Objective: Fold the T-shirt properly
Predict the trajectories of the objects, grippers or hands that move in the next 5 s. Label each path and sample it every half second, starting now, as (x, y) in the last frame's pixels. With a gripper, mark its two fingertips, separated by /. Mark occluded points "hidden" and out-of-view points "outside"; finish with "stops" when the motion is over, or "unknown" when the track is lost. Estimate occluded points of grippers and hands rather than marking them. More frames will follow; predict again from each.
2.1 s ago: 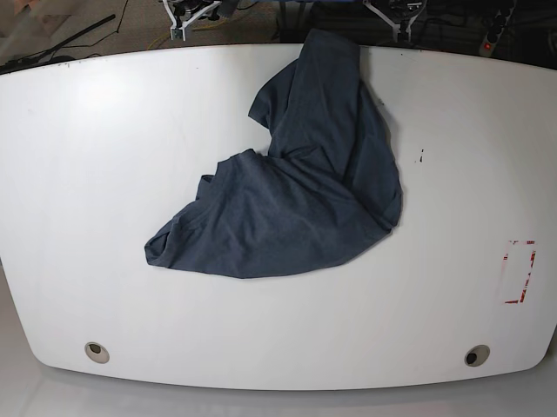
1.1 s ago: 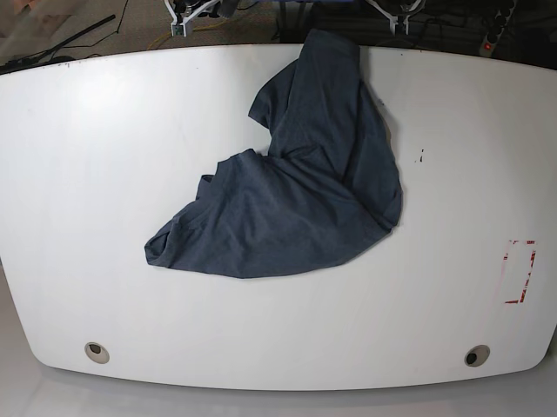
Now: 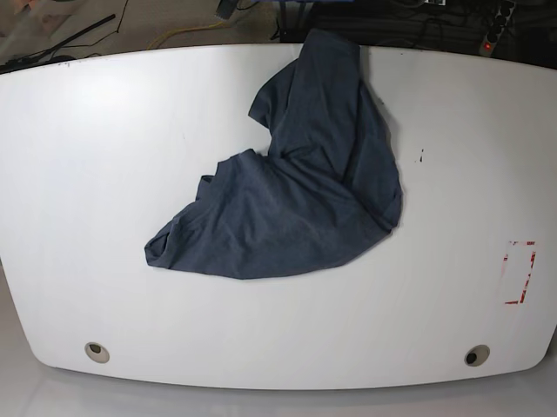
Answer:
robot's left gripper: (435, 2)/outside (460, 29)/(423, 21) (462, 48)/(424, 41) (467, 63)/(417, 56) (464, 77)/(413, 72) (467, 91)/(416, 87) (468, 96)/(417, 92) (468, 96)/(417, 92) (455, 101)/(403, 95) (396, 117)/(347, 106) (386, 118)/(340, 109)
robot's right gripper: outside outside (182, 43)/(168, 45) (203, 100)/(190, 105) (201, 154)/(173, 158) (211, 161)/(188, 158) (240, 174)/(216, 172) (249, 185)/(234, 182) (243, 179)/(238, 178) (220, 192)/(218, 192) (210, 188)/(208, 188)

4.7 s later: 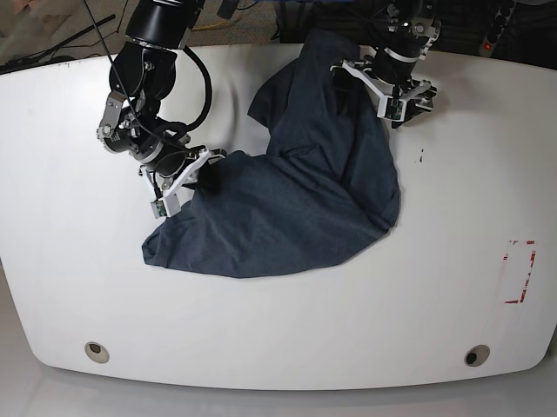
dark blue T-shirt: (293, 183) (291, 182) (290, 181) (284, 189) (301, 261) (334, 346) (320, 290) (296, 206) (299, 189) (305, 186) (308, 185)
robot's left gripper: (391, 121)/(344, 110) (378, 124)/(349, 118) (364, 122)/(363, 122) (415, 166)/(414, 166) (461, 255)/(460, 255) (546, 359)/(545, 359) (503, 286)/(501, 286) (477, 189)/(475, 188) (475, 159)/(448, 140) (496, 134)/(460, 113) (525, 111)/(491, 90)
robot's right gripper: (213, 190)/(211, 190) (209, 186)/(208, 186) (197, 186)/(196, 187) (167, 228)/(166, 228) (144, 318)/(142, 318) outside (146, 347)/(144, 348) (132, 222)/(130, 222) (148, 169)/(146, 169) (156, 168)/(155, 169) (166, 162)/(164, 163)

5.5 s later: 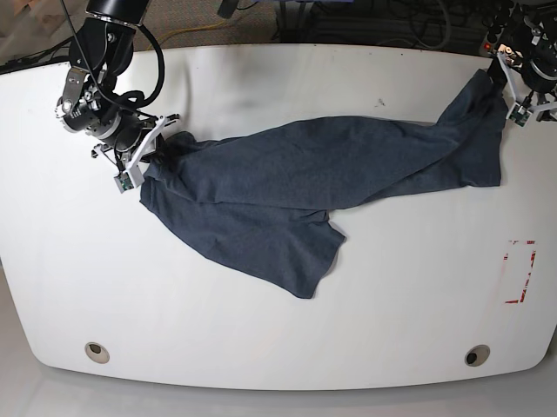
dark blue T-shirt: (311, 183) (311, 183) (311, 184) (311, 185) (317, 185) (349, 212) (358, 293) (341, 381) (317, 319) (312, 236) (316, 197)
robot's left gripper: (535, 119)/(501, 97) (519, 124)/(487, 100) (510, 138)/(479, 114) (500, 133)/(496, 130) (516, 161)/(515, 161) (538, 226)/(537, 226) outside outside outside (538, 208)/(537, 208) (534, 132)/(533, 132)
robot's right gripper: (166, 162)/(164, 162) (173, 161)/(172, 162) (176, 161)/(175, 162) (177, 163)/(175, 163) (171, 180)/(169, 180) (146, 255)/(144, 256) (130, 362)/(128, 363) outside (102, 356)/(100, 357) (135, 211)/(133, 211) (145, 123)/(144, 123)

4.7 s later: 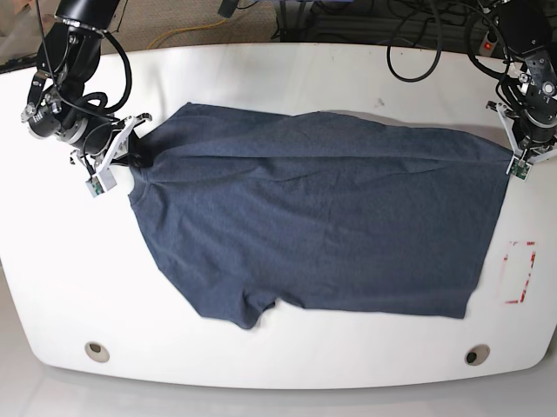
dark blue T-shirt: (316, 211) (317, 188) (313, 202) (313, 204) (313, 204) (313, 204) (312, 200) (307, 186) stops
robot's left gripper: (532, 168)/(531, 167) (525, 123)/(524, 122) (529, 157)/(528, 157) (527, 162)/(526, 162) (527, 162)/(526, 162) (527, 161)/(526, 161) (526, 161)/(525, 161) (520, 153)/(519, 152) stops
robot's right gripper: (142, 169)/(140, 169) (147, 127)/(145, 128) (147, 179)/(145, 179) (170, 154)/(146, 158) (189, 114)/(166, 118) (205, 134)/(185, 136) (191, 114)/(190, 114) (174, 76)/(169, 77) (175, 68)/(146, 69) (188, 81)/(162, 80) (195, 73)/(182, 73)

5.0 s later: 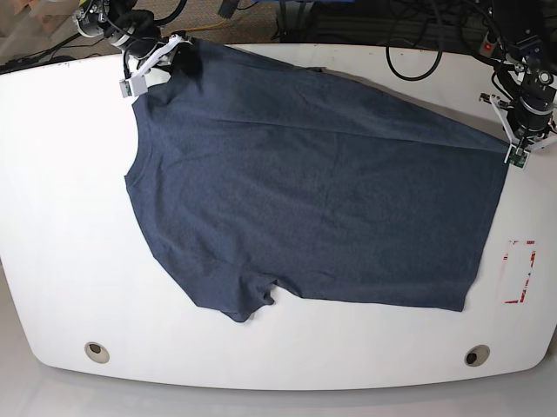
dark blue T-shirt: (305, 183) (306, 172) (307, 164) (298, 184) (297, 199) (295, 211) (292, 212) stops
robot's left gripper: (521, 153)/(520, 153) (513, 142)/(512, 142) (499, 102)/(498, 102) (509, 166)/(508, 165) (486, 198)/(485, 197) (486, 211)/(485, 210) (479, 213)/(473, 210) (497, 220)/(463, 202) (501, 203)/(466, 187) stops
robot's right gripper: (195, 73)/(182, 73) (182, 53)/(180, 54) (174, 53)/(172, 53) (164, 95)/(162, 95) (157, 137)/(156, 137) (150, 161)/(149, 161) (142, 168)/(131, 167) (146, 144)/(119, 145) (182, 109)/(158, 107) (202, 125)/(185, 125) (186, 119)/(185, 120)

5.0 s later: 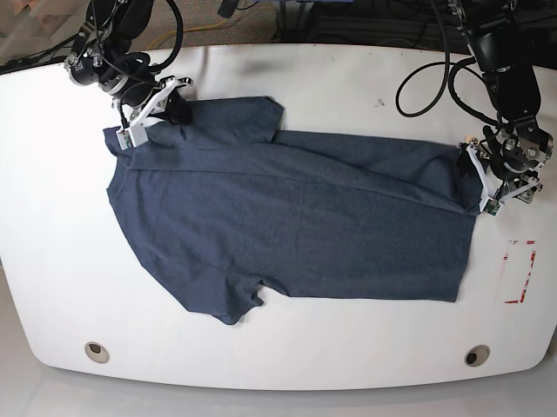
dark blue T-shirt: (289, 211) (289, 214) (288, 218) (288, 218) (289, 218) (290, 216) (295, 203) (300, 167) (298, 163) (298, 163) (302, 168)
robot's left gripper: (501, 199)/(467, 182) (500, 197)/(466, 180) (499, 196)/(465, 180) (501, 194)/(466, 178) (510, 202)/(473, 190) (497, 186)/(462, 175) (483, 159)/(480, 158) (515, 108)/(492, 100) (532, 126)/(495, 115) (501, 169)/(466, 156) (477, 166)/(460, 157)
robot's right gripper: (186, 119)/(185, 120) (168, 166)/(167, 167) (154, 207)/(153, 207) (161, 201)/(135, 204) (123, 159)/(96, 160) (134, 151)/(106, 152) (125, 144)/(123, 144) (120, 112)/(118, 112) (121, 110)/(119, 110) (125, 110)/(122, 110) (129, 110)/(127, 111)

